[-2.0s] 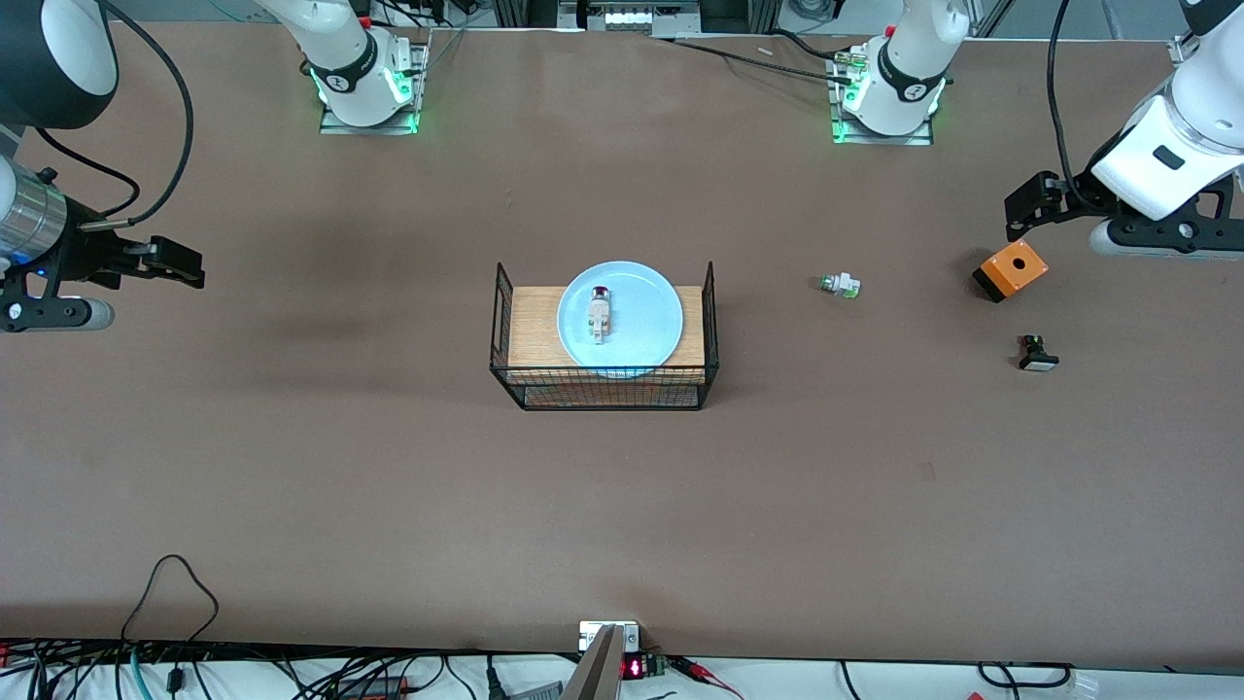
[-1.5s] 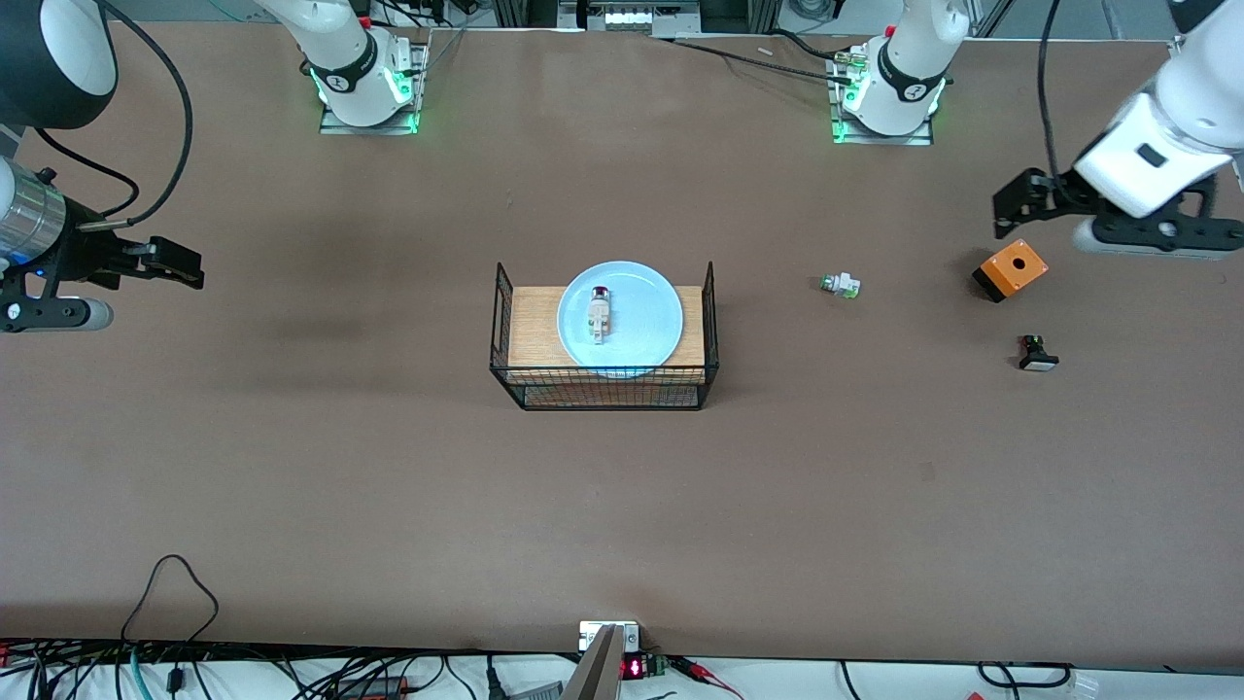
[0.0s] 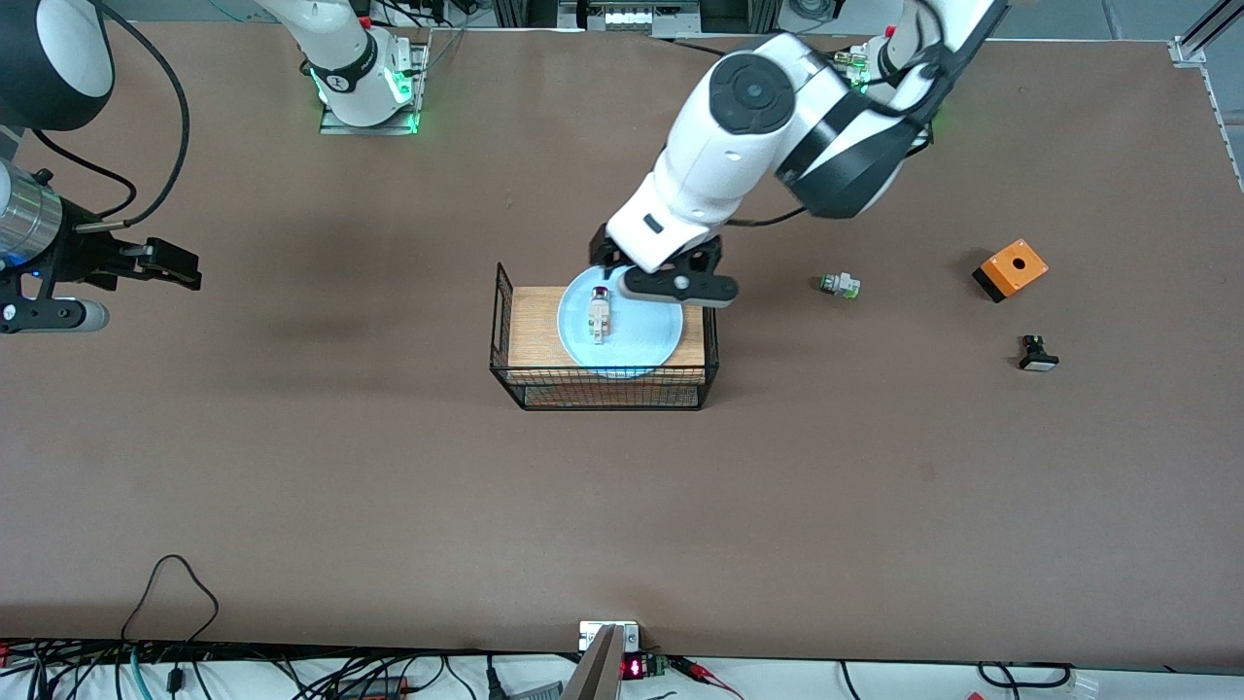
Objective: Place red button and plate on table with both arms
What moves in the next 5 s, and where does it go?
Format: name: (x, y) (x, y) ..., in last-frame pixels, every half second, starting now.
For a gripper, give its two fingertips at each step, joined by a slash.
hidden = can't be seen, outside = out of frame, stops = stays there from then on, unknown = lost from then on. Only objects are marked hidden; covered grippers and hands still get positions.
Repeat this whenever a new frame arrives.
small red-capped push button: (599, 315) (599, 315) (599, 315) (599, 315) (614, 309) hidden hidden hidden hidden hidden (890, 369)
robot's left gripper: (605, 273)/(670, 280) (586, 303)/(647, 308) (569, 317)/(627, 321) (582, 325)/(611, 326) (596, 322)/(618, 322) (701, 293)/(726, 290) (820, 298)/(847, 299) (865, 340)/(889, 342) (906, 388)/(926, 394) (881, 382)/(900, 388) (879, 377)/(927, 391)
robot's right gripper: (117, 283)/(194, 283) (109, 283)/(186, 284) (112, 285)/(188, 286) (115, 285)/(191, 286) (113, 285)/(189, 286) (101, 285)/(176, 289) (88, 286)/(155, 295) (81, 286)/(145, 296) (88, 288)/(153, 296) (77, 296)/(152, 300) (82, 299)/(155, 304)

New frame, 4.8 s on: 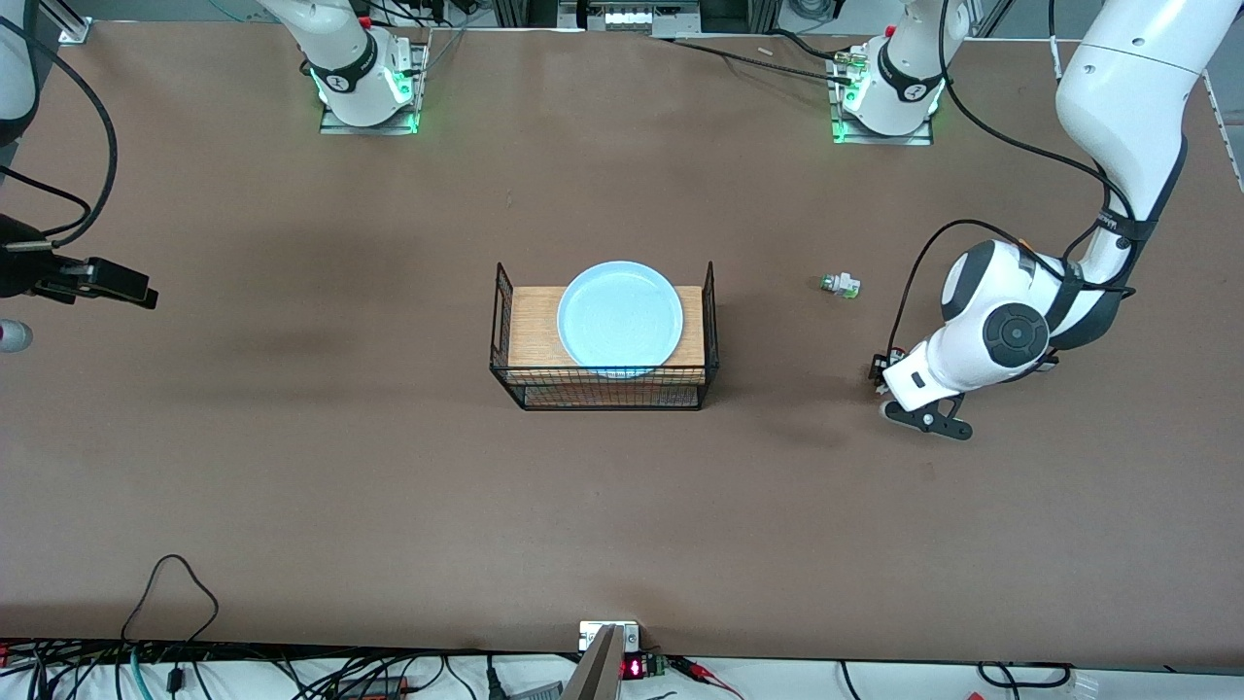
robot's left gripper: (878, 381)/(909, 390) (897, 366)/(955, 381) (926, 323)/(996, 337) (971, 290)/(1050, 300) (1004, 287)/(1084, 288) (1015, 271)/(1094, 268) (1015, 266)/(1094, 262) (1013, 262)/(1093, 258) (1004, 260)/(1081, 259) (1018, 275)/(1094, 276) (1029, 274)/(1105, 273)
robot's right gripper: (77, 296)/(151, 301) (82, 299)/(156, 304) (82, 300)/(156, 304) (78, 299)/(152, 305) (61, 294)/(136, 300) (57, 285)/(135, 291) (85, 286)/(164, 289) (90, 278)/(169, 279) (165, 263)/(235, 278) (317, 226)/(371, 267) (390, 226)/(446, 261)

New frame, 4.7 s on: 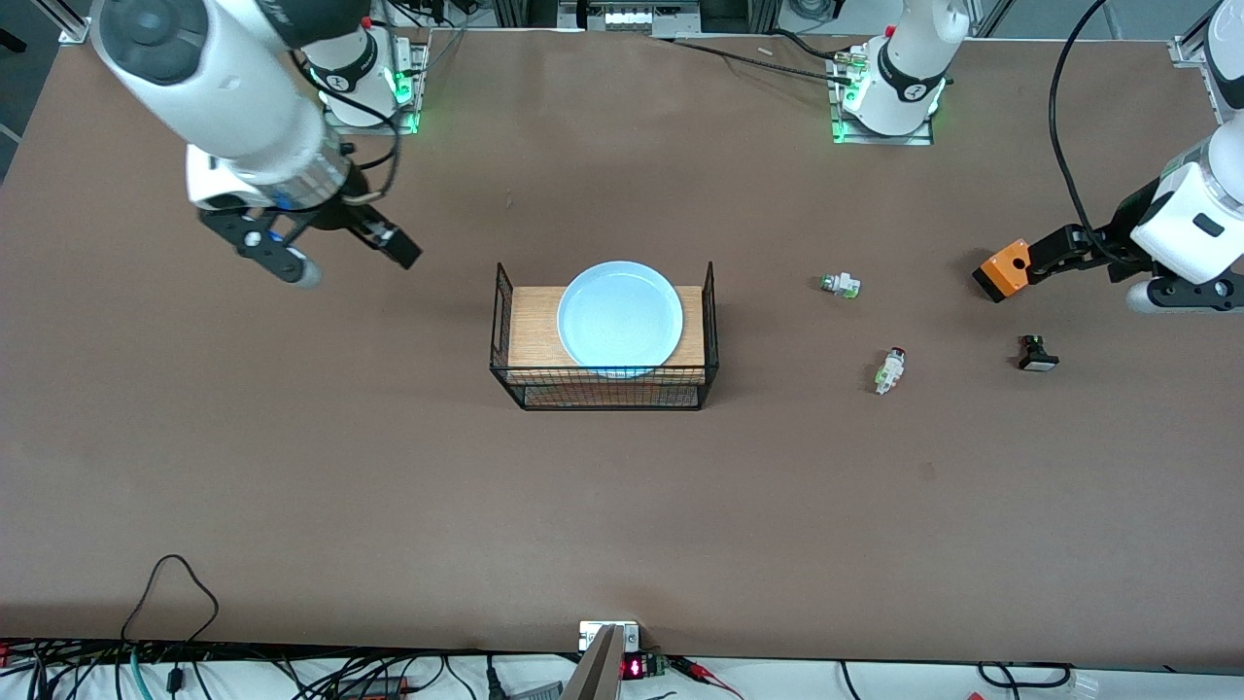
light blue plate: (620, 319) (620, 319) (620, 319) (620, 319) (620, 319) (620, 319) (620, 319) (620, 319) (627, 319) (622, 307) (618, 263)
robot's right gripper: (349, 223)/(404, 262) (408, 235)/(462, 272) (488, 251)/(538, 289) (519, 254)/(565, 294) (545, 259)/(588, 299) (553, 271)/(593, 306) (555, 275)/(590, 306) (561, 286)/(584, 306) (579, 287)/(583, 291) (578, 263)/(580, 265) (567, 209)/(568, 210)

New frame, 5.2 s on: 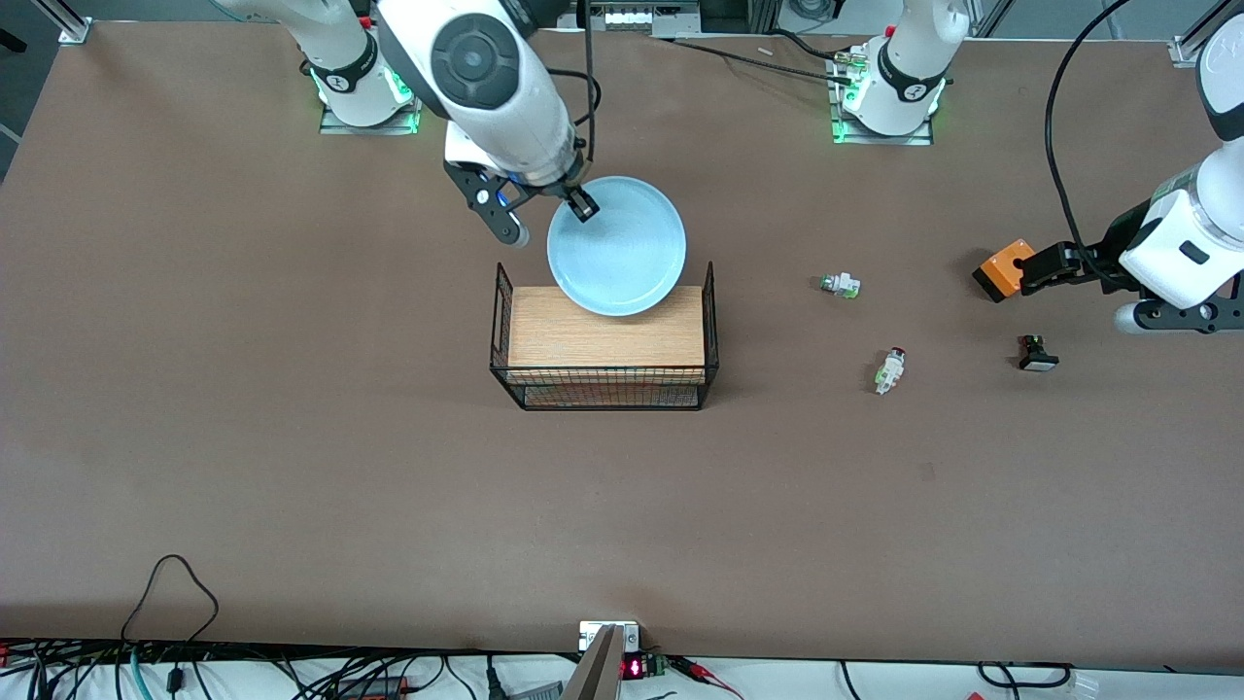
light blue plate: (616, 245) (561, 176) (398, 191) (356, 249) (314, 307) (279, 363) (310, 394) (326, 415) stops
robot's right gripper: (573, 193)/(574, 195) (515, 110)/(517, 111) (317, 154)/(318, 155) (222, 253)/(224, 254) (207, 332)/(209, 332) (210, 372)/(212, 372) (247, 403)/(249, 403) (267, 423)/(269, 422) (274, 432)/(278, 432) (259, 441)/(297, 434) (275, 433)/(327, 424)

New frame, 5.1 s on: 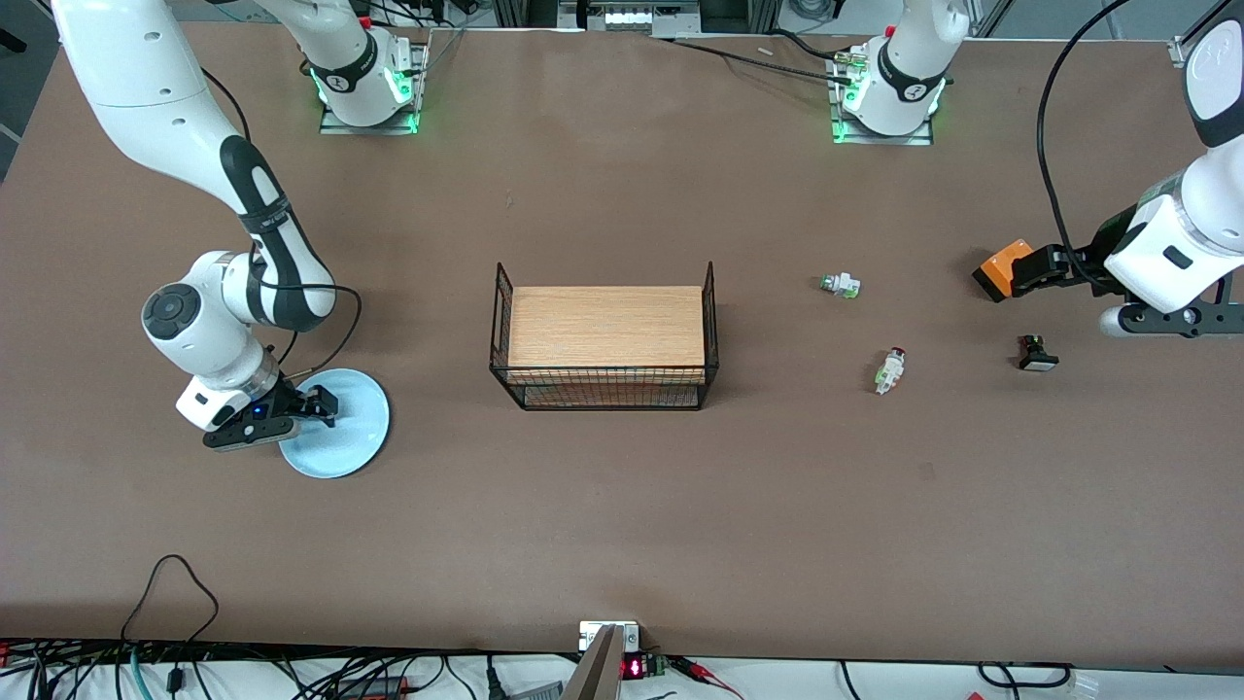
robot's left gripper: (1015, 290)/(1090, 290) (1004, 289)/(1080, 291) (975, 291)/(1050, 296) (971, 286)/(1050, 294) (1003, 287)/(1085, 291) (1045, 271)/(1128, 271) (1041, 264)/(1122, 265) (1039, 263)/(1121, 264) (1039, 262)/(1121, 264) (1038, 259)/(1120, 261) (1043, 249)/(1126, 251)
robot's right gripper: (275, 433)/(327, 423) (252, 416)/(308, 402) (158, 362)/(227, 347) (82, 282)/(163, 266) (49, 228)/(134, 214) (83, 207)/(165, 190) (77, 197)/(156, 182) (50, 230)/(136, 220) (45, 265)/(133, 255) (62, 283)/(146, 274) (62, 280)/(145, 278)

